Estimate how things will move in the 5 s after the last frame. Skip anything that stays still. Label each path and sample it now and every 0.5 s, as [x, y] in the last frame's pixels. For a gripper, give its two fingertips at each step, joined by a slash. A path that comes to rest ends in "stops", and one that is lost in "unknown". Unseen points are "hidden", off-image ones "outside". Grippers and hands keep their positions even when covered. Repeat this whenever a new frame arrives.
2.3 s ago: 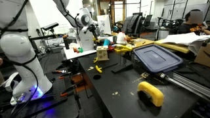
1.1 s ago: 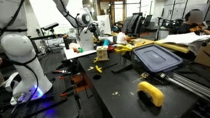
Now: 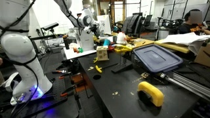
yellow T-handle hex key: [98, 42] [98, 42] [97, 42] [98, 43] [99, 46] [99, 49] stops
gripper: [99, 39]/[98, 38] [98, 40]/[97, 39] [98, 41]/[98, 40] [98, 42]/[98, 41] [100, 45]/[99, 44] [100, 45]/[97, 43] [98, 39]/[96, 38] [95, 35]/[93, 34] [94, 35]/[92, 34] [95, 34]/[93, 33] [94, 33]/[92, 31]

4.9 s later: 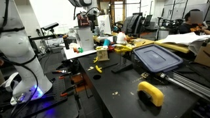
gripper: [94, 33]/[92, 31] [95, 34]/[92, 32] [97, 34]/[92, 32] [97, 35]/[93, 33] [97, 40]/[93, 37] [98, 42]/[95, 40] [99, 42]/[95, 40] [98, 43]/[95, 41] [98, 45]/[94, 43] [99, 47]/[96, 45] [99, 47]/[96, 45]

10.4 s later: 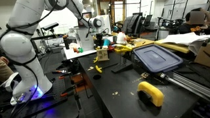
yellow T-handle hex key: [99, 49] [99, 49] [100, 49] [100, 49] [100, 48] [99, 46] [99, 44] [99, 42] [98, 40] [99, 42] [100, 45]
gripper: [101, 49]/[97, 48] [101, 49]/[98, 48] [100, 49]/[99, 49] [100, 49]/[99, 49] [100, 48]/[99, 48] [99, 45]/[99, 45] [99, 43]/[98, 43] [99, 41]/[98, 41] [99, 39]/[99, 38] [100, 41]/[100, 40] [100, 44]/[100, 43]

